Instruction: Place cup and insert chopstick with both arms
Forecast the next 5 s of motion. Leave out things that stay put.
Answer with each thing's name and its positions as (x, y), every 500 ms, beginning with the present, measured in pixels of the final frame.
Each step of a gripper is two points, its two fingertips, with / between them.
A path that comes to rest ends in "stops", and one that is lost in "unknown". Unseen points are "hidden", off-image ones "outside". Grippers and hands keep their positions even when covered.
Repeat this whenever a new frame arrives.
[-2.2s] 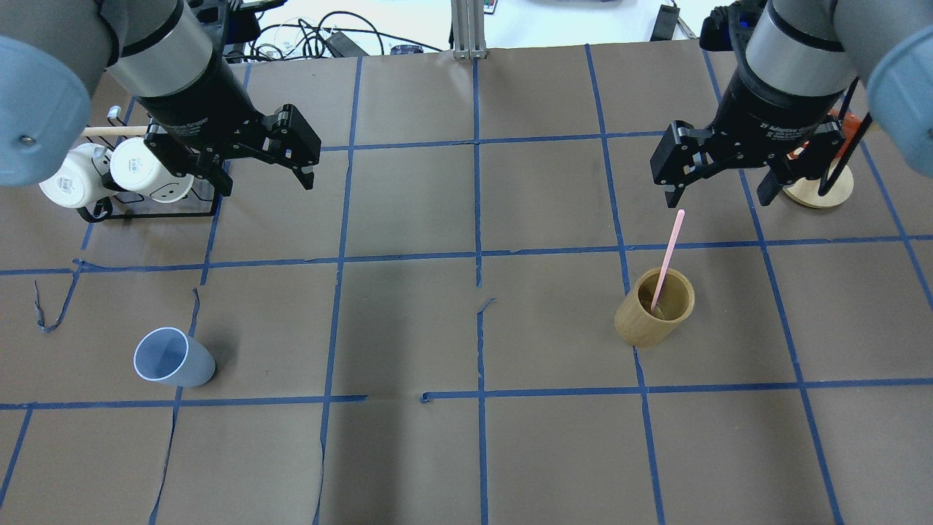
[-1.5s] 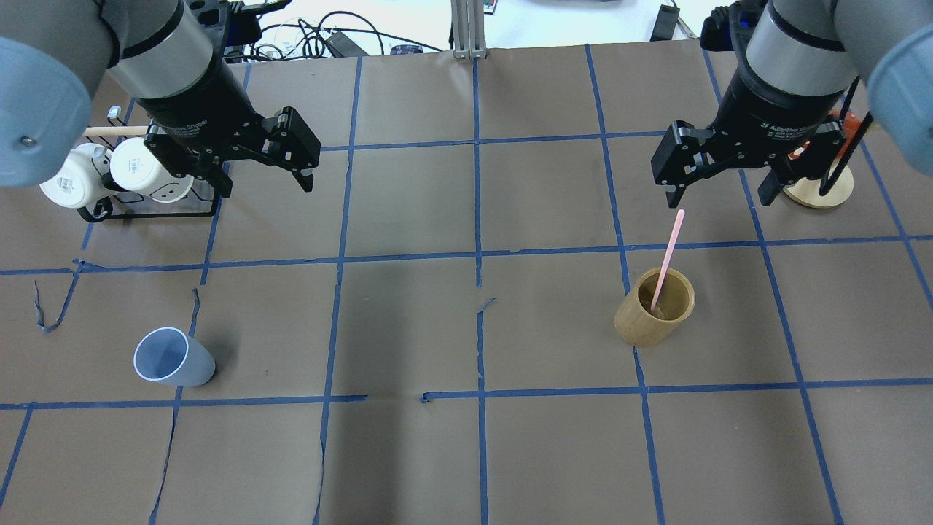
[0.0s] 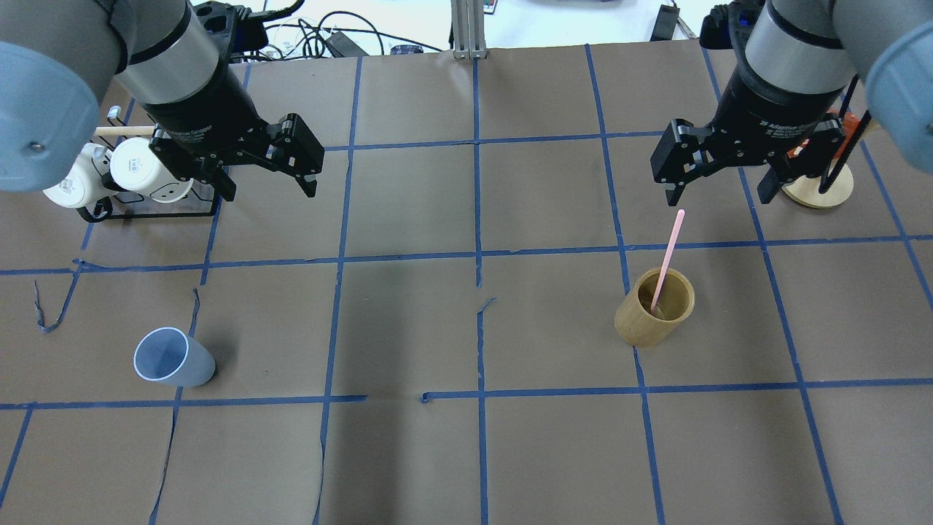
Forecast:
light blue cup: (173, 357) (173, 357) (173, 357) (173, 357) (173, 357) (173, 357) (173, 357) (173, 357) (173, 357) (171, 349) (176, 328)
pink chopstick: (665, 267) (665, 267) (665, 267) (665, 267) (665, 267) (665, 267) (664, 268) (663, 268) (661, 268) (663, 259) (675, 236)
robot's left gripper: (237, 196)/(311, 191) (238, 209)/(310, 207) (236, 218)/(306, 217) (207, 231)/(272, 230) (200, 262)/(260, 262) (184, 305)/(238, 310) (168, 325)/(221, 329) (162, 339)/(213, 341) (172, 352)/(219, 355) (192, 349)/(196, 349) (179, 323)/(182, 323)
robot's right gripper: (673, 198)/(757, 197) (658, 193)/(735, 193) (645, 210)/(714, 211) (641, 226)/(703, 228) (651, 235)/(689, 238) (655, 241)/(688, 244) (656, 244)/(689, 247) (663, 243)/(681, 245) (670, 227)/(677, 228) (675, 210)/(680, 210) (691, 178)/(698, 179)

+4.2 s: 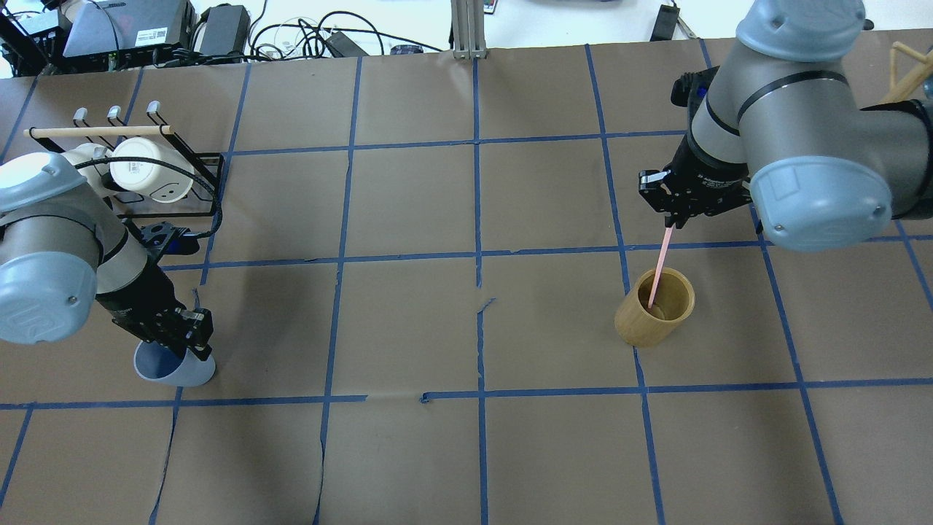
light blue cup: (173, 357) (169, 341) (191, 315) (302, 268) (408, 202) (458, 183) (474, 189) (472, 192) (484, 188) stops
pink chopstick: (659, 267) (667, 251) (681, 222) (679, 211) (678, 209) (678, 209) (676, 211) (675, 211) (675, 208) (675, 201) (655, 164)
robot's left gripper: (184, 354)/(210, 355) (183, 337)/(185, 337) (201, 309)/(204, 309) (324, 256)/(327, 255) (429, 184)/(432, 183) (479, 164)/(482, 163) (491, 177)/(494, 176) (488, 183)/(492, 182) (473, 185)/(508, 172) (445, 154)/(496, 133) (368, 142)/(423, 121)
robot's right gripper: (671, 221)/(677, 222) (681, 196)/(687, 197) (698, 160)/(705, 161) (697, 147)/(704, 148) (695, 146)/(702, 146) (696, 146)/(702, 146) (694, 149)/(700, 149) (693, 148)/(700, 149) (693, 146)/(700, 146) (694, 139)/(700, 140) (677, 104)/(683, 105)

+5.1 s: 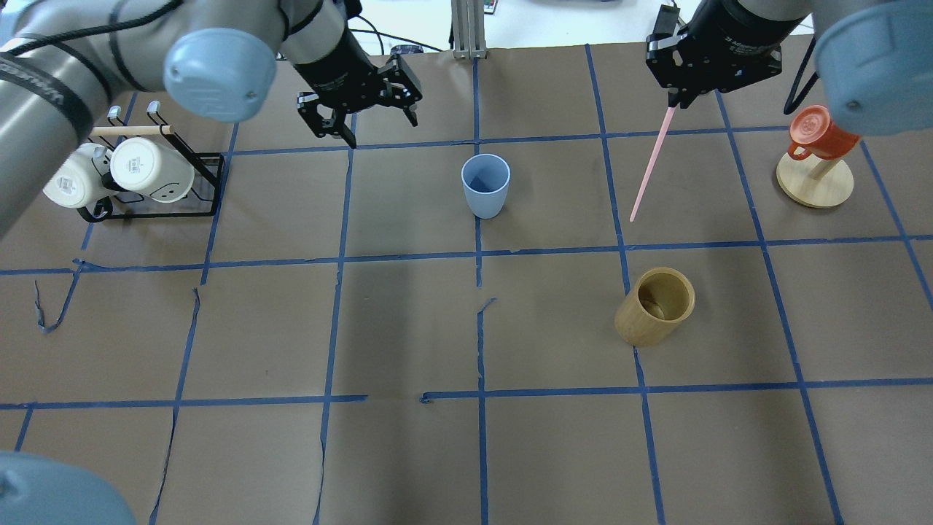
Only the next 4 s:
pink chopstick: (653, 159) (598, 132) (534, 118) (501, 117) (497, 127) (508, 162) (510, 171) stops
robot's left gripper: (355, 144)/(410, 123) (234, 203)/(297, 192) (196, 220)/(260, 214) (176, 206)/(244, 198) (186, 208)/(255, 197) (189, 211)/(258, 200) (191, 208)/(259, 196) (192, 177)/(262, 169) (201, 171)/(272, 164)
robot's right gripper: (674, 100)/(680, 100) (594, 71)/(600, 71) (521, 69)/(527, 69) (507, 77)/(512, 76) (505, 91)/(510, 91) (487, 86)/(533, 89) (513, 103)/(582, 106) (582, 158)/(655, 157) (641, 175)/(719, 177)

